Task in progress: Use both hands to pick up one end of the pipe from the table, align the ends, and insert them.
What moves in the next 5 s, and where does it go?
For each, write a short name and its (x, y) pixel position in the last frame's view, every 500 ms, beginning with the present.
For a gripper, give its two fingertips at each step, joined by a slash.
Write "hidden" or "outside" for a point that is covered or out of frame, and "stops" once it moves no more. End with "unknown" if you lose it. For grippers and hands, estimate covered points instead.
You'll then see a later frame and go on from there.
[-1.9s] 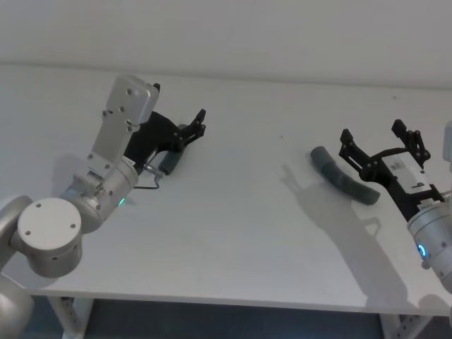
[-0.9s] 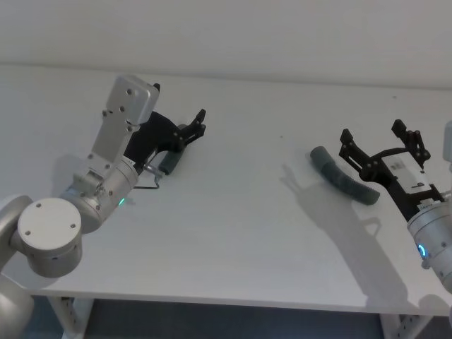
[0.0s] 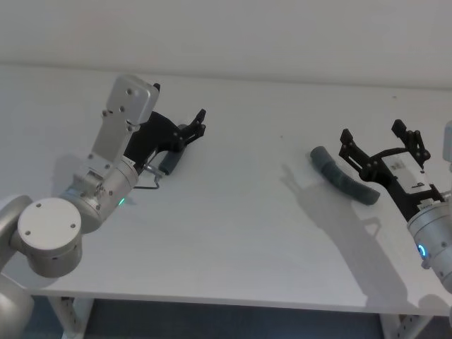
robot's left gripper: (159, 87)/(203, 113) (167, 79)/(209, 108) (186, 72)/(221, 104) (180, 70)/(214, 98) (173, 74)/(211, 97) (176, 91)/(216, 111) (165, 106)/(205, 123) (161, 120)/(200, 135) (155, 128)/(194, 144) (154, 130)/(192, 146) (157, 134)/(193, 150)
robot's right gripper: (345, 132)/(395, 122) (333, 133)/(382, 120) (315, 139)/(360, 118) (308, 142)/(348, 116) (311, 151)/(348, 123) (320, 165)/(356, 138) (320, 173)/(354, 149) (317, 176)/(351, 152) (313, 180)/(346, 157) (311, 184)/(344, 161) (311, 188)/(343, 164)

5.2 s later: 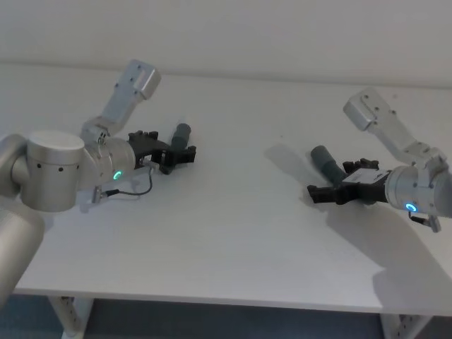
gray pipe with white connector: (177, 146) (177, 146) (176, 146) (175, 146) (171, 144) (172, 143) (172, 143) (175, 134) (177, 124) (184, 110) (196, 99)
curved gray corrugated pipe: (342, 179) (337, 180) (333, 181) (331, 179) (331, 179) (331, 179) (331, 179) (336, 169) (343, 157) (357, 139) (351, 132)
robot's left gripper: (157, 135)/(193, 151) (156, 136)/(192, 152) (156, 136)/(191, 152) (157, 136)/(190, 151) (165, 140)/(182, 148) (167, 141)/(179, 146) (167, 141)/(179, 146) (170, 137)/(181, 143) (175, 119)/(186, 128) (182, 102)/(191, 114) (194, 90)/(199, 105)
robot's right gripper: (310, 190)/(343, 166) (311, 189)/(340, 169) (320, 184)/(333, 174) (323, 182)/(332, 176) (322, 182)/(332, 176) (322, 182)/(331, 176) (322, 182)/(331, 176) (324, 177)/(333, 171) (335, 159)/(345, 152) (348, 142)/(358, 134) (344, 135)/(353, 124)

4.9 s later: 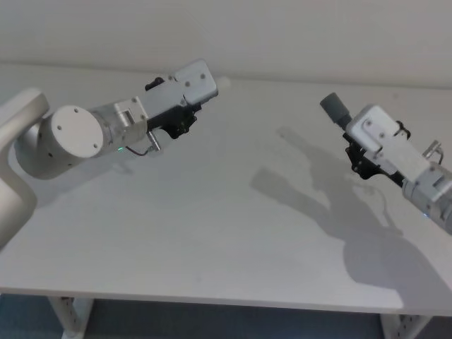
gray pipe with white connector: (193, 102) (209, 88) (230, 88) (241, 93) (245, 97) stops
curved gray corrugated pipe: (355, 131) (336, 136) (326, 139) (330, 134) (337, 130) (337, 129) (335, 124) (332, 121) (327, 119) (324, 114) (322, 112)
robot's left gripper: (191, 92)/(198, 106) (209, 81)/(211, 97) (231, 79)/(229, 95) (245, 86)/(240, 101) (248, 88)/(242, 103) stops
robot's right gripper: (347, 135)/(356, 124) (331, 139)/(338, 127) (321, 144)/(326, 132) (325, 136)/(330, 124) (335, 134)/(339, 122) (334, 134)/(337, 122) (332, 129)/(335, 117) (329, 125)/(333, 113) (322, 124)/(325, 112) (319, 119)/(322, 106) (320, 115)/(323, 102)

